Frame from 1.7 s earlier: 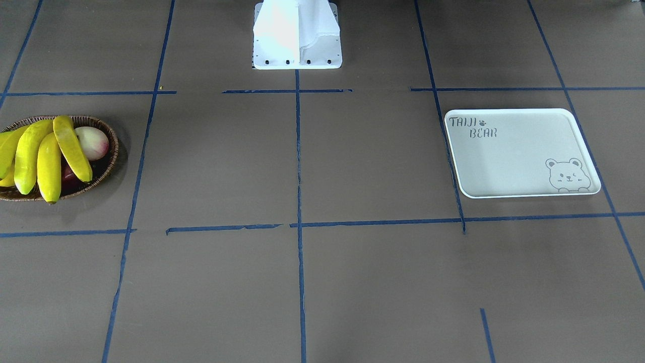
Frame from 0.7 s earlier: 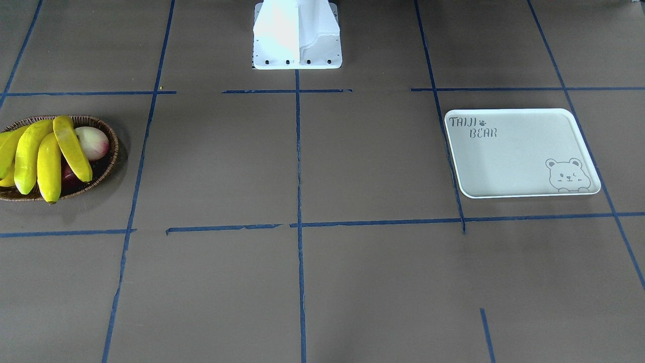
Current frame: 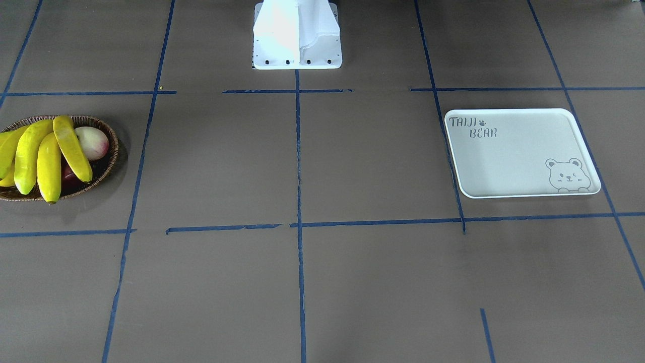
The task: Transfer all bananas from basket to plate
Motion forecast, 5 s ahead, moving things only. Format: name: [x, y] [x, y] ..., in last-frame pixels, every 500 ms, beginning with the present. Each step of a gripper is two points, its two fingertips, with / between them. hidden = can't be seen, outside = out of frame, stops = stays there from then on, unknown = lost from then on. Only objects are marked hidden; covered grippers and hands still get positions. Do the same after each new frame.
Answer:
ripe yellow banana: [72, 148] [72, 148] [72, 148] [72, 148] [72, 148] [72, 148] [72, 148] [72, 148] [69, 146] [66, 142] [78, 137]
robot's right gripper: outside outside outside [47, 135]/[6, 150] [75, 135]/[37, 149] [83, 135]/[48, 148] [81, 133]/[52, 144] [78, 131]/[51, 140] [78, 130]/[54, 139] [75, 129]/[59, 135] [62, 113]/[45, 120]

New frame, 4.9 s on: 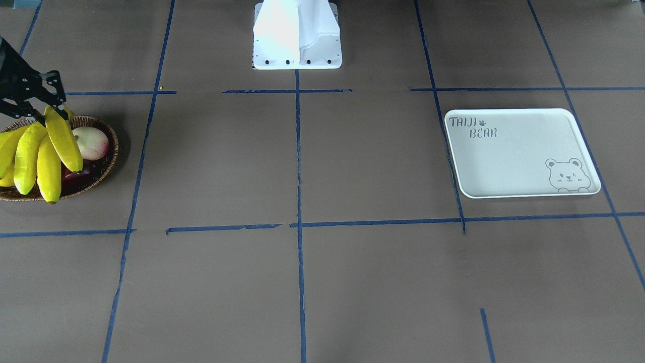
ripe yellow banana: [63, 138] [131, 134] [200, 130] [261, 125] [272, 121] [283, 116] [292, 112] [294, 112] [316, 116] [399, 133] [482, 150]
robot's left gripper: outside outside/[643, 137] [546, 166]/[519, 164] [414, 153]/[390, 152] [348, 133]/[321, 129] [316, 121]/[287, 115] [303, 114]/[275, 108] [292, 116]/[279, 113] [297, 124]/[287, 122] [375, 162]/[366, 163] [499, 169]/[489, 171]
robot's right gripper: [64, 116]/[47, 123] [105, 126]/[89, 132] [204, 121]/[190, 127] [270, 100]/[256, 107] [290, 88]/[277, 96] [295, 85]/[282, 92] [296, 83]/[283, 91] [295, 84]/[283, 91] [300, 74]/[271, 91] [293, 70]/[262, 89] [253, 90]/[218, 101]

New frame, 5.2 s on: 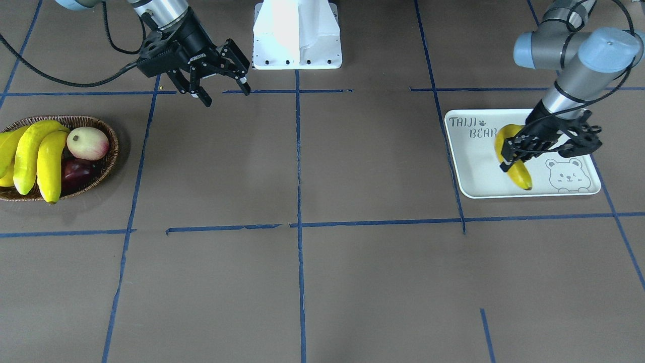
ripe yellow banana: [511, 156] [534, 158] [550, 159] stops
robot's left gripper: [530, 167]/[520, 168] [559, 162]/[549, 165] [563, 163]/[540, 165] [555, 156]/[530, 157] [540, 159]/[518, 162] [536, 162]/[514, 164] stops
robot's right gripper: [237, 97]/[201, 107] [208, 108]/[172, 117] [177, 114]/[139, 123] [128, 111]/[89, 118] [87, 106]/[47, 112] [63, 117]/[25, 120] [53, 127]/[17, 127] [52, 135]/[22, 134] [52, 139]/[28, 139] [42, 139]/[28, 139] [39, 127]/[23, 128]

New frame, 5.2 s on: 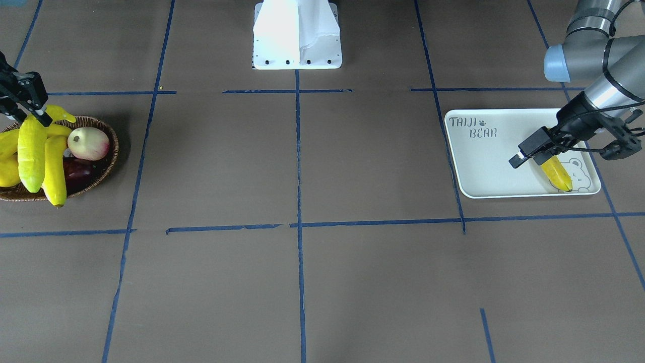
bright yellow banana: [33, 147] [113, 150] [187, 129] [261, 108] [316, 93] [316, 92] [316, 91] [323, 97] [344, 112] [440, 128] [520, 143]
robot's left gripper: [535, 163]/[512, 166] [531, 166]/[509, 168] [489, 166]/[468, 170] [418, 152]/[397, 158] [360, 130]/[336, 135] [328, 111]/[301, 111] [313, 111]/[299, 111] [311, 111]/[301, 111] [341, 134]/[332, 135] [448, 164]/[439, 165] [526, 160]/[517, 161]
robot's right gripper: [51, 125]/[35, 128] [130, 127]/[117, 132] [250, 108]/[237, 113] [311, 78]/[299, 85] [321, 70]/[310, 78] [322, 69]/[311, 77] [322, 69]/[311, 77] [327, 58]/[305, 74] [322, 44]/[293, 68] [266, 74]/[235, 91] [212, 105]/[177, 114]

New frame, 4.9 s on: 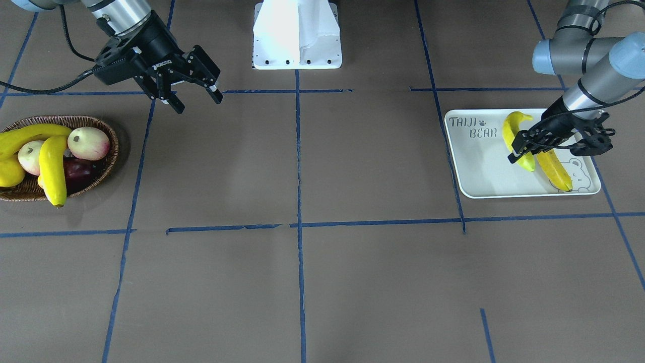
bright yellow banana: [517, 140] [531, 154] stops
robot's left gripper: [517, 161]/[507, 161] [540, 161]/[523, 163] [538, 157]/[511, 158] [528, 154]/[503, 154] [519, 156]/[496, 157] [515, 157]/[492, 158] stops
robot's right gripper: [220, 100]/[186, 110] [186, 116]/[149, 124] [142, 125]/[102, 132] [80, 112]/[43, 118] [49, 105]/[21, 107] [32, 116]/[9, 115] [23, 127]/outside [34, 130]/[10, 125] [37, 131]/[16, 127] [38, 134]/[24, 132] [40, 137]/[27, 135]

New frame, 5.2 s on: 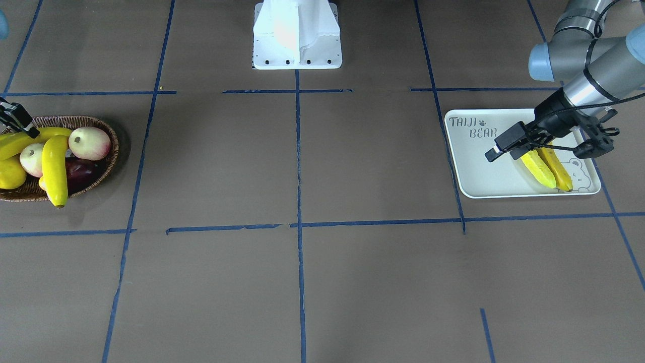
long yellow banana: [26, 139] [30, 136] [33, 133] [35, 128] [85, 122] [175, 114] [264, 106] [293, 103] stops
robot's left gripper: [511, 158]/[488, 159] [511, 158]/[488, 159] [511, 158]/[488, 159] [508, 158]/[485, 160] [475, 159]/[452, 159] [431, 154]/[404, 149] [391, 137]/[363, 125] [352, 120]/[323, 103] [318, 114]/[287, 95] [302, 114]/[271, 95] [298, 121]/[268, 104]
robot's right gripper: [39, 137]/[28, 135] [38, 135]/[30, 134] [33, 124]/[26, 123] [19, 115]/[11, 116] [106, 130]/[97, 133] [229, 117]/[219, 122] [287, 99]/[276, 105] [296, 94]/[285, 100] [297, 93]/[287, 99] [298, 90]/[287, 96] [298, 86]/[287, 93]

